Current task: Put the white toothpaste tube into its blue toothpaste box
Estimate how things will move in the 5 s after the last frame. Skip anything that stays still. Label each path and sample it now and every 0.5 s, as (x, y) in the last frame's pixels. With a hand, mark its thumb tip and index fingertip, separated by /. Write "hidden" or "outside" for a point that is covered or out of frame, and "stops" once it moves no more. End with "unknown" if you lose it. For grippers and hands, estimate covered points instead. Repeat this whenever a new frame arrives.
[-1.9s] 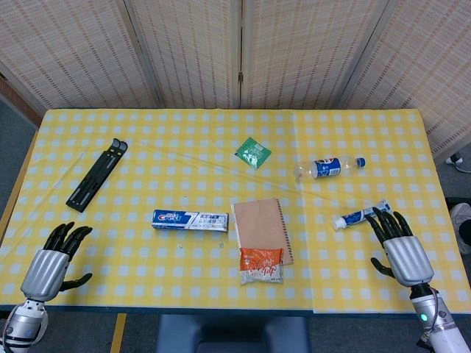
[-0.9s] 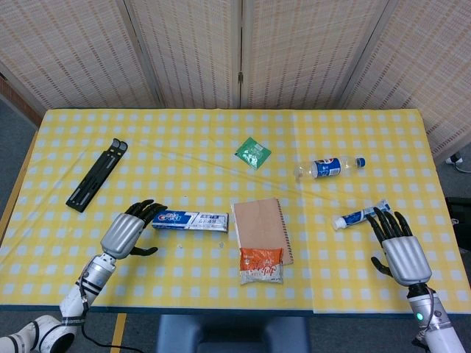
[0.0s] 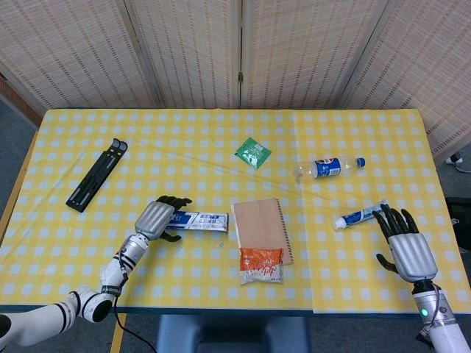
blue toothpaste box: (190, 221) (190, 221) (193, 222) (193, 224) (188, 222) (183, 221) (181, 221) (180, 224) (184, 231) (182, 214) (174, 201)
white-capped toothpaste tube: (361, 215) (361, 215) (361, 215) (361, 215) (362, 215) (357, 215) (341, 219) (318, 215) (261, 200) (248, 188) (253, 179)
left robot hand: (181, 238)/(192, 201) (186, 231)/(194, 207) (188, 234)/(193, 212) (187, 236)/(191, 216) (181, 234)/(184, 214) (177, 233)/(180, 213) (174, 233)/(176, 213) (173, 238)/(175, 217) (180, 244)/(181, 222) (178, 228)/(177, 206) (170, 218)/(166, 196)
right robot hand: (378, 254)/(373, 212) (378, 255)/(375, 213) (373, 244)/(362, 207) (364, 232)/(347, 205) (352, 231)/(336, 208) (340, 227)/(329, 206) (328, 229)/(319, 207) (306, 228)/(305, 210) (268, 205)/(267, 183) (257, 191)/(258, 166) (262, 179)/(263, 154)

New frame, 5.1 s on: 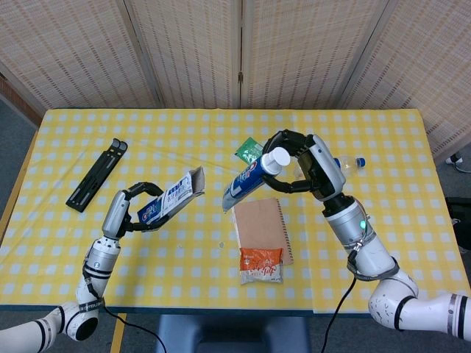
blue toothpaste box: (171, 199) (178, 209) (182, 212) (184, 210) (186, 202) (184, 196) (175, 190) (160, 188) (144, 200) (159, 215) (165, 232)
white-capped toothpaste tube: (255, 178) (250, 173) (246, 171) (238, 174) (224, 180) (213, 184) (205, 170) (183, 160) (143, 204) (159, 217) (165, 232)
left robot hand: (168, 217)/(163, 195) (176, 226)/(172, 203) (181, 229)/(177, 205) (183, 227)/(179, 203) (184, 221)/(178, 197) (182, 215)/(173, 192) (171, 210)/(161, 187) (158, 207)/(148, 182) (145, 216)/(134, 189) (160, 228)/(150, 201) (164, 242)/(161, 223)
right robot hand: (263, 176)/(264, 152) (261, 171)/(262, 147) (257, 168)/(257, 144) (250, 170)/(250, 147) (237, 176)/(237, 155) (227, 182)/(227, 162) (234, 182)/(224, 139) (233, 190)/(226, 134) (261, 187)/(258, 129) (276, 192)/(272, 133) (285, 198)/(281, 138)

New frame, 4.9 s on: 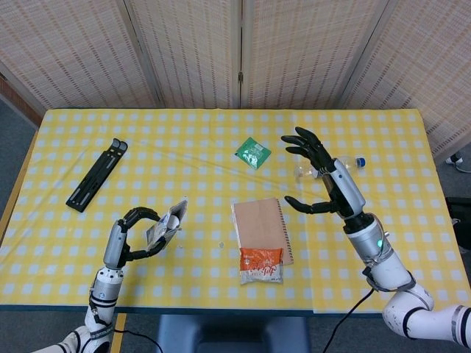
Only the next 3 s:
blue toothpaste box: (165, 229) (168, 243) (179, 255) (186, 263) stops
white-capped toothpaste tube: (165, 229) (167, 243) (179, 255) hidden hidden hidden hidden
left robot hand: (164, 239)/(160, 220) (167, 254)/(166, 234) (176, 264)/(178, 244) (179, 271)/(184, 248) (160, 268)/(167, 235) (120, 263)/(121, 220) (78, 257)/(67, 211)
right robot hand: (285, 197)/(281, 138) (285, 201)/(281, 142) (285, 203)/(280, 143) (285, 206)/(281, 145) (288, 212)/(289, 150) (325, 234)/(327, 178) (378, 260)/(376, 216)

